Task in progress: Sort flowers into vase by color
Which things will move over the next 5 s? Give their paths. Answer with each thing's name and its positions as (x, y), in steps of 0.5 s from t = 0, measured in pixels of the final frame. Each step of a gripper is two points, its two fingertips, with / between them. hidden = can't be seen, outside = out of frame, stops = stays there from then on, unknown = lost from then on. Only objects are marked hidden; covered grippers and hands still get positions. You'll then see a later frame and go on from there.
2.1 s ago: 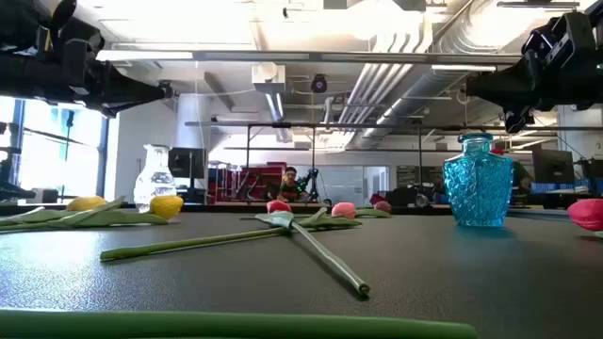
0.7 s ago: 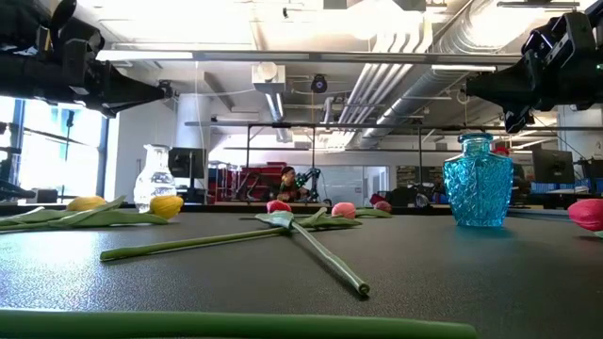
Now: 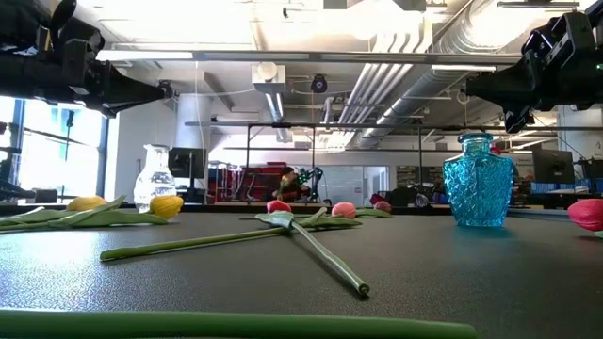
left gripper: (166, 93)/(164, 90) (166, 93)/(164, 90) (166, 93)/(164, 90) (164, 93)/(163, 90) (170, 109)/(168, 106) (198, 129)/(198, 125) (238, 146)/(243, 142) (278, 161)/(286, 157) (312, 173)/(320, 169) (324, 185)/(334, 183) (310, 195)/(318, 192)
right gripper: (465, 91)/(466, 82) (465, 91)/(466, 82) (465, 91)/(466, 82) (461, 97)/(462, 88) (453, 74)/(448, 63) (437, 61)/(428, 49) (416, 73)/(406, 61) (400, 83)/(390, 72) (406, 95)/(395, 86) (413, 120)/(403, 108) (413, 122)/(405, 110)

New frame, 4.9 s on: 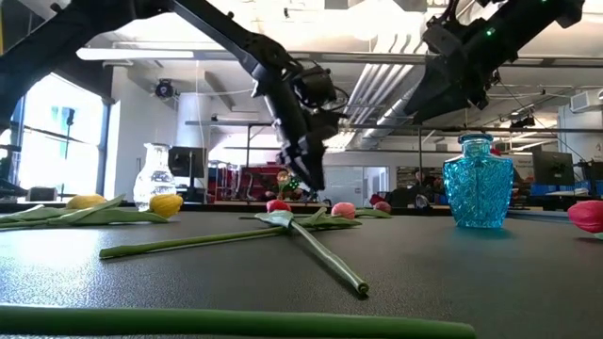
dark pink tulip: (363, 211) (363, 211) (365, 202) (368, 187) (373, 170) (381, 146) (384, 117) (363, 65) (347, 25) (351, 35) (357, 44)
left gripper: (315, 192)/(323, 189) (289, 204)/(296, 203) (282, 202)/(288, 202) (286, 190)/(291, 189) (292, 177)/(296, 176) (302, 163)/(306, 161) (310, 145)/(314, 142) (313, 110)/(315, 106) (314, 84)/(316, 80) (312, 94)/(314, 90) (309, 113)/(311, 109)
right gripper: (413, 122)/(404, 111) (417, 118)/(408, 107) (419, 122)/(409, 112) (421, 132)/(408, 124) (424, 139)/(410, 132) (433, 137)/(421, 129) (431, 127)/(420, 119) (384, 90)/(374, 77) (346, 59)/(337, 43) (346, 53)/(340, 42) (347, 52)/(345, 45)

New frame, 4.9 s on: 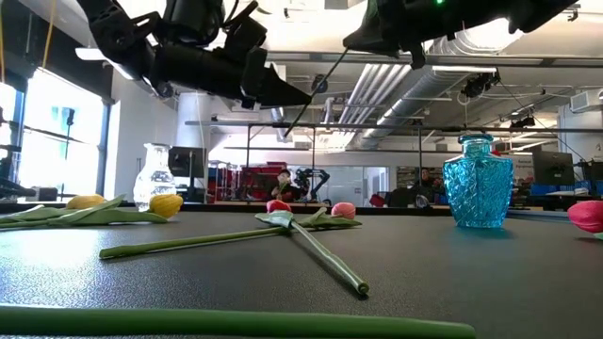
dark pink tulip: (354, 42) (363, 49) (361, 61) (356, 72) (355, 81) (354, 90) (393, 58) (448, 36) (461, 20) (464, 28) (465, 42)
left gripper: (310, 102)/(312, 98) (303, 150)/(306, 145) (297, 161)/(300, 157) (287, 174)/(290, 170) (284, 185)/(287, 180) (280, 196)/(284, 191) (291, 171)/(294, 167) (296, 147)/(306, 141) stops
right gripper: (346, 48)/(343, 41) (353, 63)/(350, 59) (353, 72)/(351, 68) (349, 90)/(346, 85) (350, 105)/(347, 100) (351, 120)/(348, 116) (395, 88)/(392, 83) (447, 63)/(442, 59) (458, 41)/(454, 37) (462, 49)/(458, 44) (467, 66)/(462, 59)

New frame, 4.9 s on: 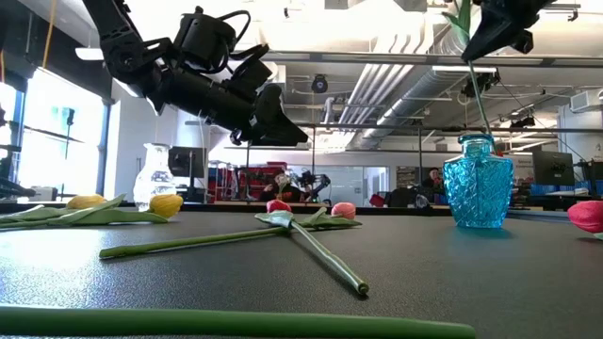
dark pink tulip: (465, 40) (462, 50) (459, 61) (443, 80) stops
left gripper: (296, 144)/(308, 138) (296, 144)/(308, 138) (296, 144)/(308, 138) (293, 148)/(304, 140) (272, 159)/(285, 148) (255, 175)/(271, 164) (245, 181)/(259, 166) (270, 168)/(282, 150) (287, 163)/(302, 147) (287, 165)/(301, 149) (286, 164)/(301, 151)
right gripper: (466, 62)/(462, 57) (468, 79)/(461, 71) (470, 96)/(461, 85) (468, 97)/(462, 77) (474, 62)/(468, 40) (470, 58)/(467, 36) (467, 79)/(468, 51) (467, 95)/(467, 79) (492, 105)/(484, 95) (523, 123)/(511, 112) (561, 154)/(544, 142)

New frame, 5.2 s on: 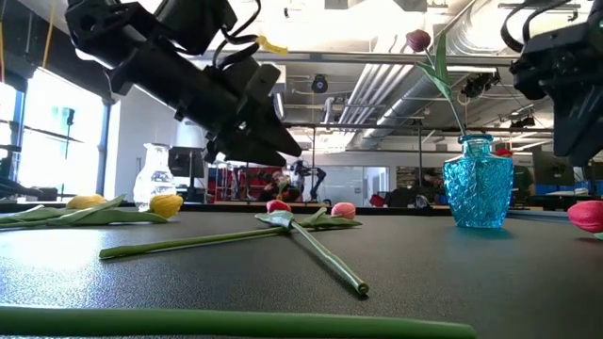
yellow tulip with spread leaves: (111, 214) (111, 214) (111, 214) (109, 214) (106, 214) (106, 214) (111, 211) (133, 184) (161, 108) (198, 68) (241, 54)
left gripper: (285, 164)/(301, 153) (240, 187)/(256, 178) (195, 211)/(211, 204) (155, 225)/(161, 220) (149, 222)/(154, 218) (143, 217)/(149, 214) (151, 217)/(156, 214) (170, 183)/(175, 179) (197, 91)/(201, 85) outside outside
right gripper: (577, 166)/(558, 154) (539, 168)/(522, 153) (502, 170)/(487, 153) (454, 151)/(442, 129) (443, 137)/(431, 114) (442, 137)/(430, 114) (440, 137)/(428, 113) (441, 139)/(430, 117) (439, 148)/(429, 128) (408, 121)/(400, 104) (359, 69)/(352, 58)

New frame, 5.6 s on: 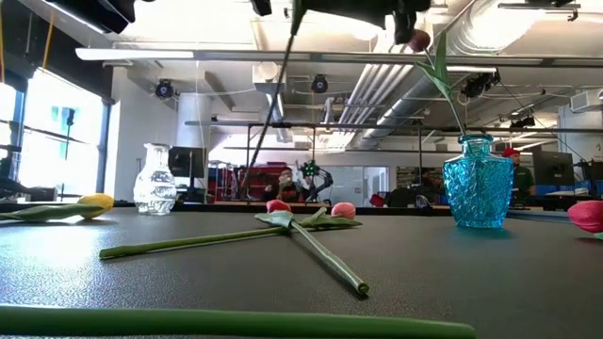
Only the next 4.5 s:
yellow tulip with spread leaves: (292, 36) (292, 14) (292, 14) hidden hidden (484, 20) (484, 25) (481, 38) (471, 70) (451, 82)
left gripper: outside outside outside outside outside (318, 48)/(324, 35) (319, 57)/(325, 45) (319, 65)/(326, 54) (316, 68)/(322, 58) (305, 62)/(311, 53)
right gripper: (300, 8)/(294, 2) outside outside outside outside (478, 9)/(475, 3) (477, 17)/(473, 11) (475, 33)/(470, 27) (470, 61)/(464, 53) (481, 53)/(472, 29)

